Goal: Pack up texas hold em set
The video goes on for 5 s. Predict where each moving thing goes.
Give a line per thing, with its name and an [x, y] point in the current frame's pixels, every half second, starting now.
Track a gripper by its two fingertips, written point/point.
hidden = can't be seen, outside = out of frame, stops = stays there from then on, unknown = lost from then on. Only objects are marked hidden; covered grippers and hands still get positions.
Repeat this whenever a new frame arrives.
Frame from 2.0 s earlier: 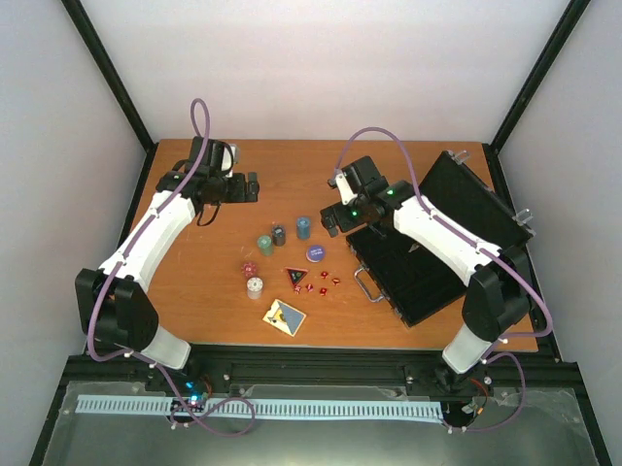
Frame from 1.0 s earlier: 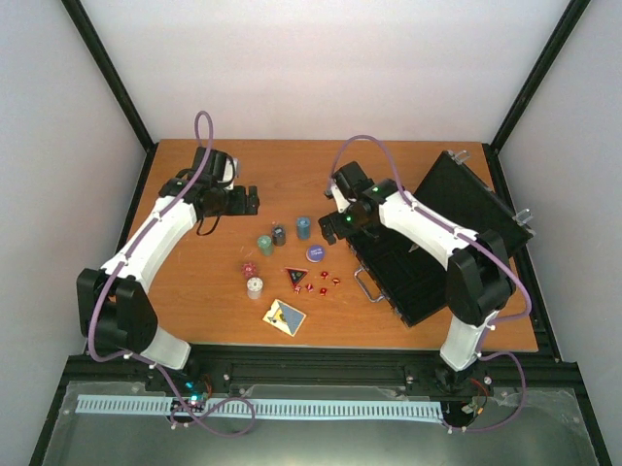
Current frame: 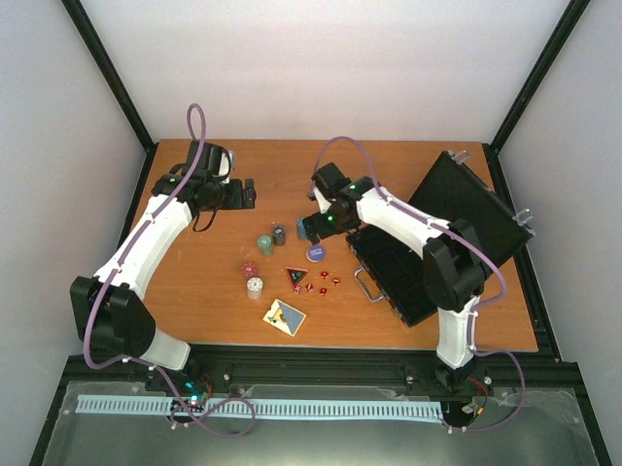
purple blind button: [315, 253] [315, 253] [315, 253] [315, 253] [315, 253] [315, 253] [315, 253] [315, 253] [340, 243] [375, 228] [406, 248]
robot's left gripper: [221, 197]/[256, 195] [220, 203]/[255, 201] [220, 204]/[255, 202] [220, 205]/[255, 203] [221, 206]/[255, 204] [221, 208]/[256, 206] [221, 209]/[256, 207] [221, 211]/[256, 209] [222, 211]/[256, 209] [224, 213]/[258, 211] [228, 215]/[262, 212]
robot's right gripper: [308, 238]/[338, 226] [304, 249]/[330, 239] [302, 259]/[327, 248] [303, 259]/[327, 249] [305, 260]/[327, 250] [305, 263]/[325, 252] [308, 261]/[323, 254] [309, 260]/[323, 252] [313, 251]/[328, 244] [353, 222]/[370, 218] [399, 246]/[417, 246]

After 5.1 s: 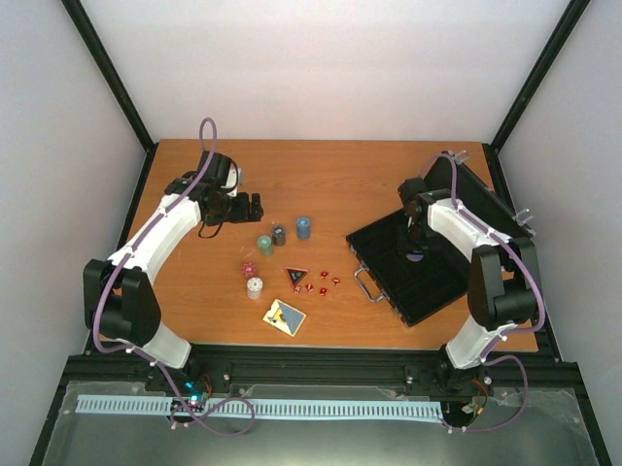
robot's right gripper: [407, 253]/[425, 254] [416, 255]/[434, 258] [417, 257]/[434, 259] [416, 257]/[433, 260] [413, 255]/[430, 259] [413, 255]/[431, 260] [411, 255]/[435, 262] [415, 258]/[440, 264] [410, 254]/[436, 259] [402, 240]/[428, 244] [397, 239]/[421, 243]

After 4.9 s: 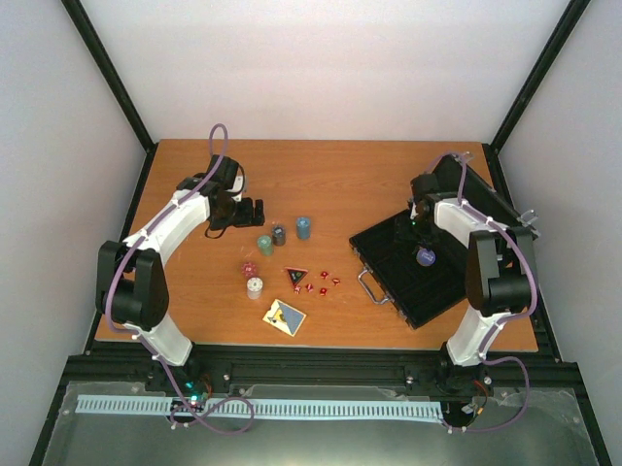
red die: [324, 275] [324, 275] [324, 275] [324, 275] [324, 275] hidden hidden hidden hidden hidden [406, 258]
robot's right gripper: [397, 239]/[421, 243] [398, 247]/[421, 250] [395, 237]/[419, 239] [345, 239]/[370, 232] [318, 266]/[338, 254] [317, 283]/[331, 272] [322, 275]/[325, 273] [338, 246]/[342, 244] [385, 251]/[388, 249] [400, 253]/[404, 251] [400, 255]/[414, 252]

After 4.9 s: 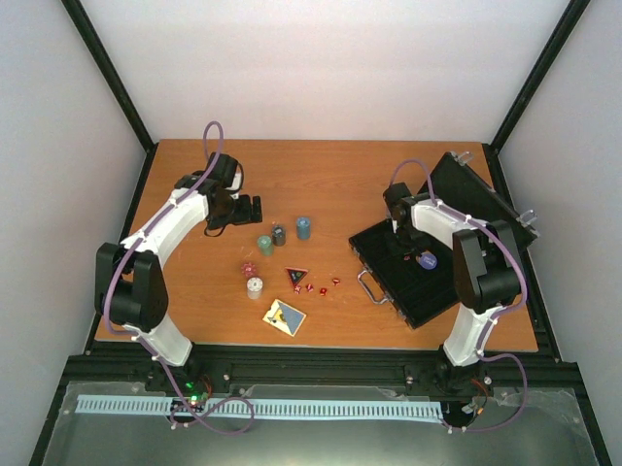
robot's right gripper: [401, 255]/[412, 252] [389, 241]/[408, 238] [383, 252]/[401, 251] [383, 260]/[402, 259] [386, 263]/[405, 262] [386, 254]/[405, 253] [392, 263]/[411, 262] [393, 269]/[412, 267] [387, 262]/[406, 261] stops

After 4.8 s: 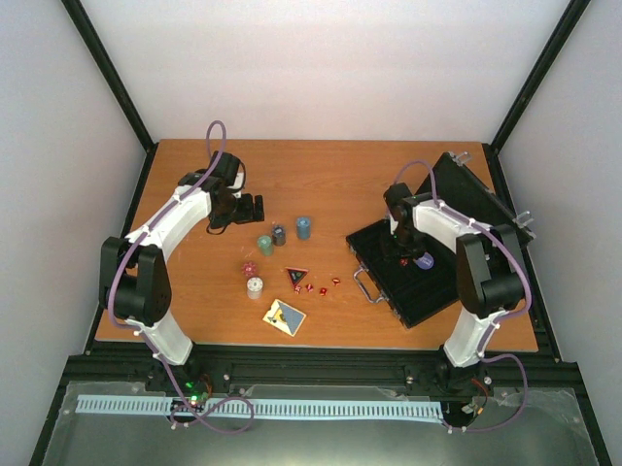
red die: [336, 282] [336, 282] [336, 282] [336, 282] [336, 282] [337, 280] hidden hidden [398, 249] [399, 252] [400, 256]
robot's right gripper: [387, 260]/[406, 258] [390, 260]/[409, 257] [379, 245]/[398, 241] [331, 270]/[345, 263] [328, 280]/[341, 274] [332, 281]/[337, 278] [334, 266]/[338, 263] [385, 245]/[390, 244] [394, 247]/[399, 246] [396, 252]/[401, 250] [395, 252]/[406, 249]

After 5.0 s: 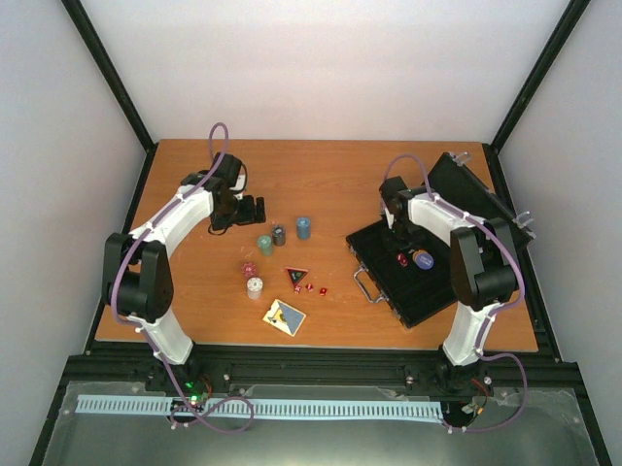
red die: [323, 291] [323, 291] [323, 291] [323, 291] hidden hidden hidden [398, 249] [400, 254] stops
robot's right gripper: [395, 252]/[406, 249] [385, 247]/[399, 243] [330, 267]/[343, 260] [312, 287]/[324, 278] [317, 295]/[328, 286] [322, 292]/[325, 289] [359, 247]/[364, 245] [393, 246]/[398, 244] [398, 252]/[403, 251] [401, 257]/[406, 256] [393, 253]/[409, 248]

